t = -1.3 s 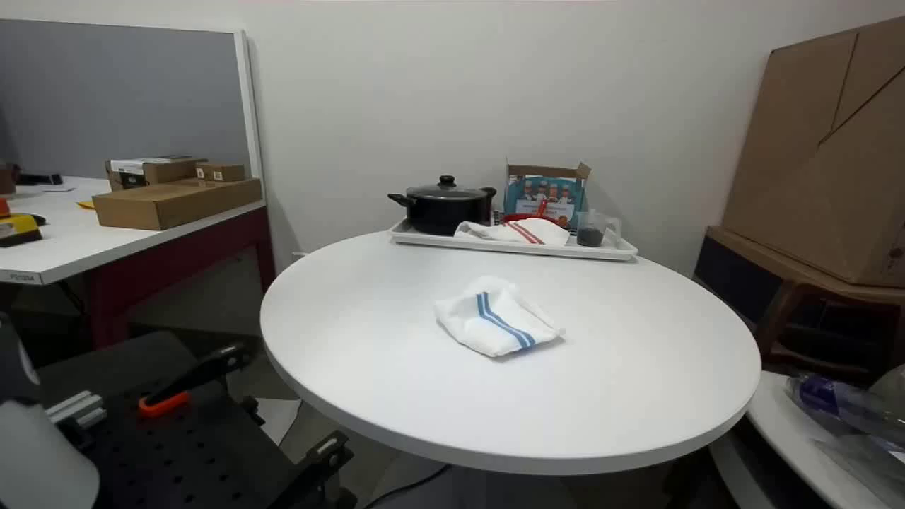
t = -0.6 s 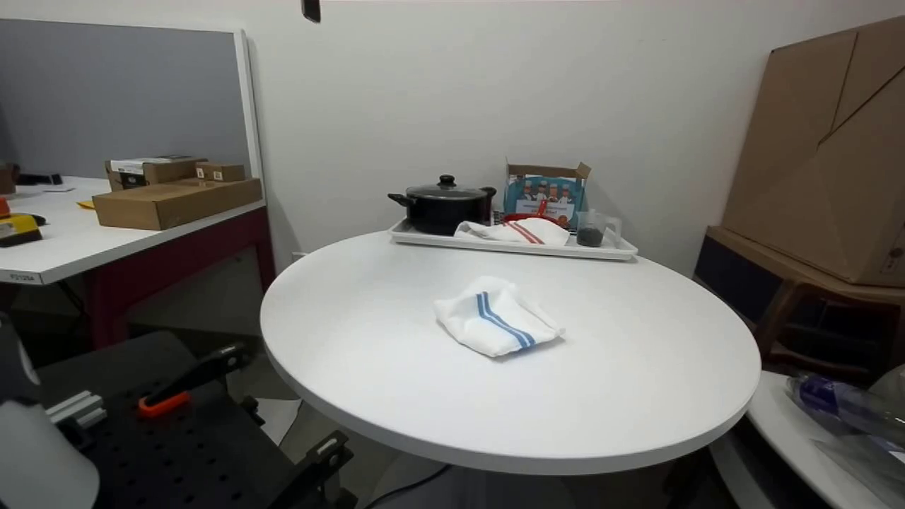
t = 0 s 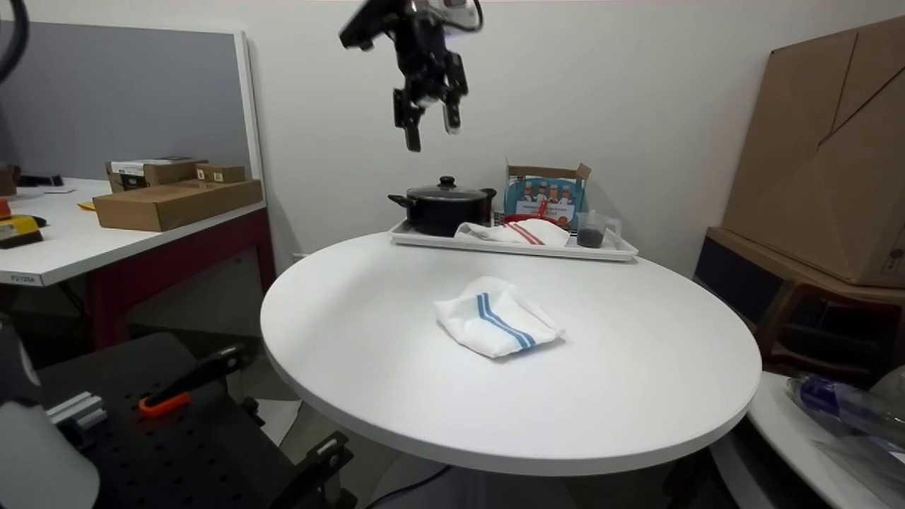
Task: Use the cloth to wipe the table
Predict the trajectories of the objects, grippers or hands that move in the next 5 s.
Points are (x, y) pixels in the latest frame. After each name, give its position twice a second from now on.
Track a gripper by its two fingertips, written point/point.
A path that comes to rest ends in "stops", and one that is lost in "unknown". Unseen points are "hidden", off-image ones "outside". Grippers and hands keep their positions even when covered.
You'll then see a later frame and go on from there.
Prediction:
white cloth with blue stripes: (498, 318) (498, 318) (498, 318) (498, 318) (498, 318) (498, 318) (491, 315) (463, 304) (393, 283) (337, 268) (367, 279)
gripper: (454, 131)/(419, 149) (533, 209)/(488, 209) (501, 237)/(458, 228) (522, 270)/(478, 257) (504, 289)/(463, 275) (501, 311)/(465, 296) (487, 316)/(471, 311) (454, 301)/(450, 300) (374, 277)/(370, 277) (314, 252)/(310, 252) (323, 257)/(319, 257)

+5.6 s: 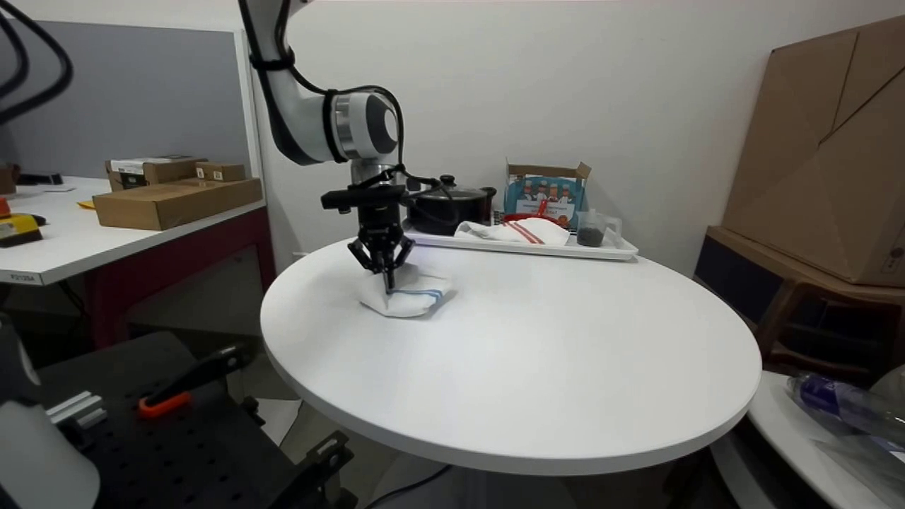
white cloth with blue stripes: (403, 291) (487, 326) (545, 353) (562, 369) (580, 386) (536, 373) (422, 328) (328, 303) (324, 308) (366, 334) (444, 370)
gripper: (387, 289)/(382, 289) (472, 315)/(468, 314) (533, 348)/(528, 347) (539, 356)/(534, 353) (558, 373)/(554, 370) (535, 364)/(531, 362) (415, 320)/(411, 319) (313, 289)/(309, 288) (316, 299)/(313, 299) (356, 327)/(352, 327) (443, 362)/(440, 361)

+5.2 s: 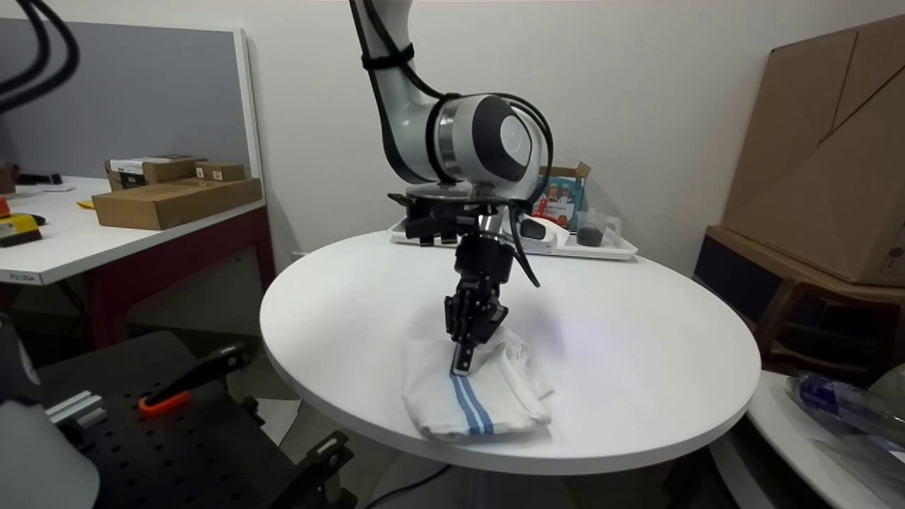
white cloth with blue stripes: (475, 385) (444, 370) (350, 321) (339, 302) (393, 308) (446, 315) (526, 355) (552, 374) (489, 317) (436, 287) (393, 262)
gripper: (459, 373)/(456, 371) (452, 369)/(449, 368) (337, 312)/(334, 312) (325, 255)/(323, 254) (378, 290)/(377, 289) (438, 310)/(437, 309) (516, 348)/(515, 346) (542, 369)/(540, 366) (483, 315)/(481, 313) (420, 272)/(418, 271) (375, 259)/(372, 258)

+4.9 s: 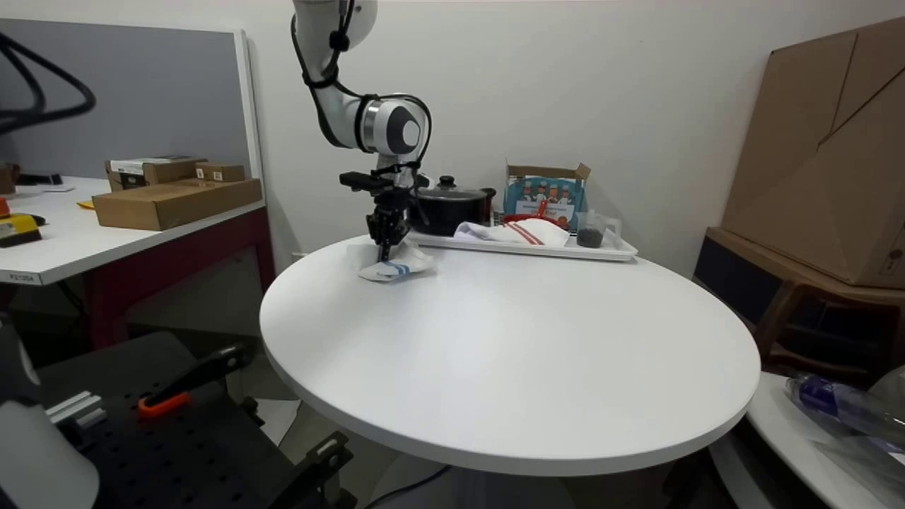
white cloth with blue stripes: (390, 262) (408, 266) (426, 270) (476, 286) (523, 308) (484, 303) (376, 283) (302, 279) (341, 296) (420, 320) (463, 327)
gripper: (384, 260)/(381, 259) (328, 256)/(324, 255) (385, 263)/(382, 262) (471, 286)/(468, 285) (536, 314)/(532, 313) (475, 300)/(472, 299) (368, 277)/(365, 277) (288, 268)/(284, 268) (332, 293)/(329, 293) (391, 311)/(387, 311) (506, 333)/(502, 332)

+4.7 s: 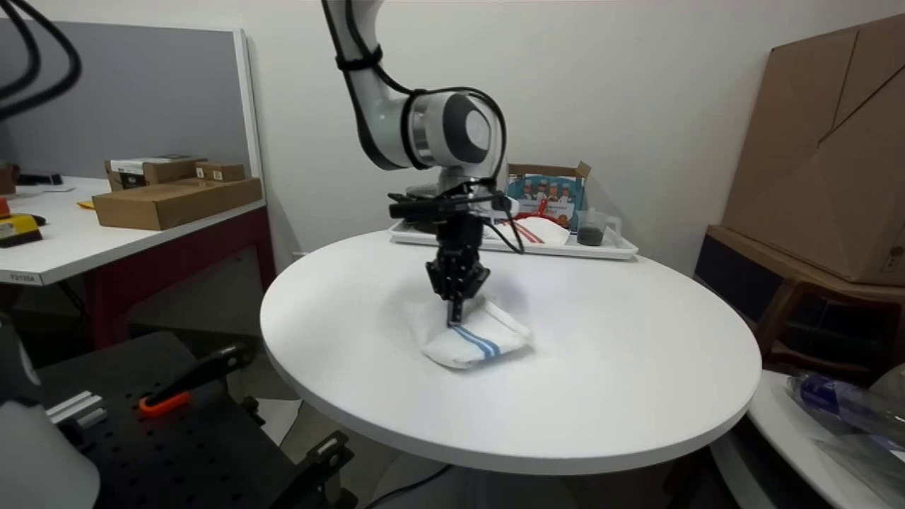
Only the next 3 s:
white cloth with blue stripes: (467, 332) (461, 322) (450, 313) (410, 302) (402, 300) stops
gripper: (449, 323)/(445, 322) (506, 331)/(503, 330) (434, 303)/(430, 302) (398, 287)/(384, 285) (434, 254)/(396, 250) (443, 200)/(402, 200) (480, 168)/(438, 170)

